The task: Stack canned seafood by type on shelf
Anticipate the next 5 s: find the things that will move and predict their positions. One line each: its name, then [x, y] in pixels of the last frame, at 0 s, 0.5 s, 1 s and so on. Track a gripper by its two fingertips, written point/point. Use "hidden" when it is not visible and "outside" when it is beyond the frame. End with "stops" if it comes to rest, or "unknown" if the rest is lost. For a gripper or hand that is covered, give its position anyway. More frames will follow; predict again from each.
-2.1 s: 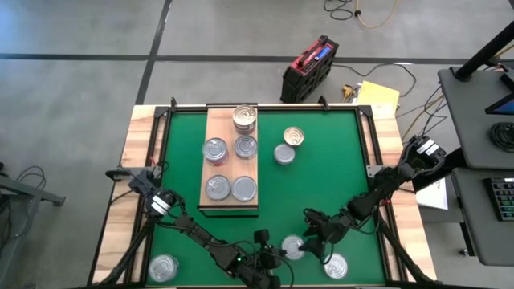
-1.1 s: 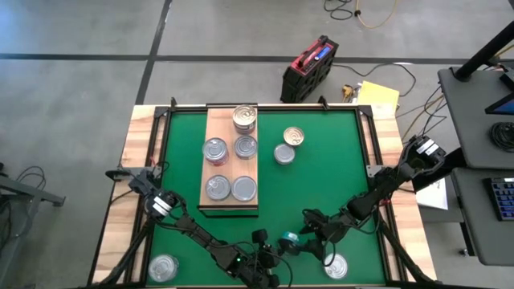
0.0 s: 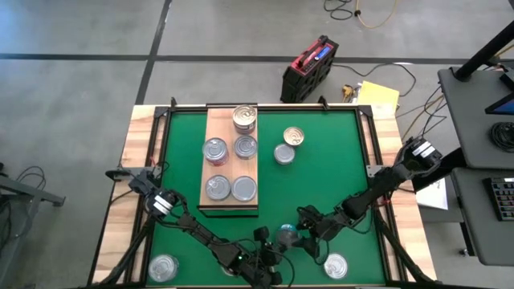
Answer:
blue-labeled tuna can: [288, 236] [290, 236] [292, 235] [295, 235] [291, 240] [289, 239] [284, 231] [278, 229] [277, 231] [274, 231] [270, 231]
robot's left gripper: [286, 248]/[286, 248] [287, 248]/[287, 248] [290, 261]/[290, 261] [273, 268]/[273, 268] outside [287, 287]/[287, 287] [253, 238]/[253, 238] [248, 219]/[248, 219] [255, 230]/[252, 240] [263, 224]/[259, 234] [261, 228]/[257, 236]
robot's right gripper: [292, 245]/[293, 231] [289, 246]/[290, 236] [292, 241]/[292, 235] [298, 240]/[297, 233] [293, 246]/[292, 239] [293, 247]/[291, 239] [285, 233]/[284, 226] [283, 236]/[280, 230] [281, 234]/[279, 231] [279, 235]/[277, 232] [273, 235]/[270, 234]

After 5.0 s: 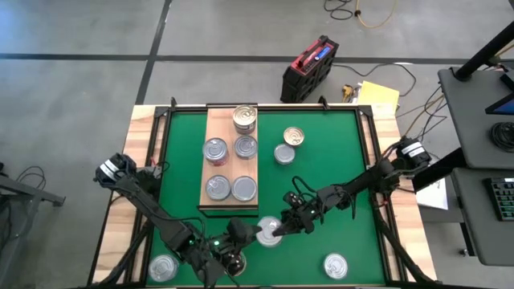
blue-labeled tuna can: [270, 231] [264, 226] [262, 225] [258, 223] [248, 218] [240, 219] [235, 224] [236, 227] [237, 229] [238, 230] [239, 224]
robot's left gripper: [261, 228]/[257, 236] [263, 229]/[258, 233] [260, 229]/[258, 231] [259, 228]/[257, 231] [249, 221]/[248, 225] [232, 221]/[232, 227] [230, 228]/[230, 235] [233, 233]/[234, 240] [233, 234]/[234, 241] [234, 233]/[234, 241] [228, 222]/[231, 236]
robot's right gripper: [273, 235]/[270, 234] [268, 228]/[266, 228] [265, 229]/[263, 229] [266, 230]/[262, 228] [271, 237]/[265, 234] [282, 248]/[273, 234] [273, 235]/[270, 218] [255, 236]/[252, 218] [249, 235]/[246, 221] [246, 235]/[244, 227] [249, 228]/[247, 221]

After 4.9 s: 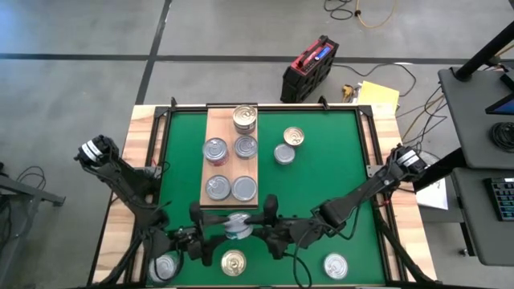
blue-labeled tuna can: [238, 226] [242, 216] [236, 199] [231, 194] [226, 192] [222, 190] stops
robot's left gripper: [230, 221]/[233, 234] [214, 221]/[216, 235] [199, 200]/[202, 215] [195, 189]/[197, 204] stops
robot's right gripper: [247, 231]/[246, 223] [251, 219]/[249, 213] [245, 198]/[242, 194] [241, 195]/[237, 192] [237, 191]/[233, 188] [232, 190]/[228, 187] stops

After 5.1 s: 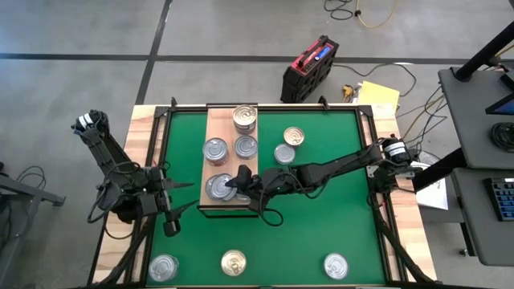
robot's left gripper: [194, 186]/[198, 200] [196, 189]/[200, 203] [195, 184]/[200, 193] [198, 194]/[198, 195] [202, 205]/[202, 205] [196, 202]/[196, 202] [198, 196]/[198, 196] [202, 192]/[202, 192] stops

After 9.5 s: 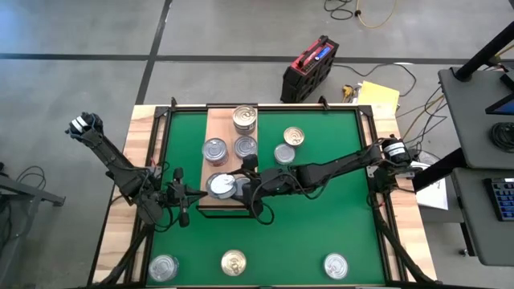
robot's left gripper: [208, 194]/[208, 194] [208, 200]/[208, 200] [205, 197]/[205, 197] [205, 197]/[205, 197] [204, 195]/[204, 195] [203, 194]/[203, 194] [203, 194]/[203, 194] [203, 194]/[203, 194] [203, 194]/[203, 194] [203, 197]/[203, 197] [209, 213]/[209, 213]
robot's right gripper: [231, 195]/[228, 175] [232, 196]/[229, 175] [234, 197]/[231, 177] [244, 193]/[244, 189] [241, 186]/[241, 186] [239, 185]/[239, 185] [238, 184]/[238, 184] [237, 184]/[237, 184] [235, 183]/[235, 183] [241, 183]/[241, 183] [263, 200]/[263, 200]

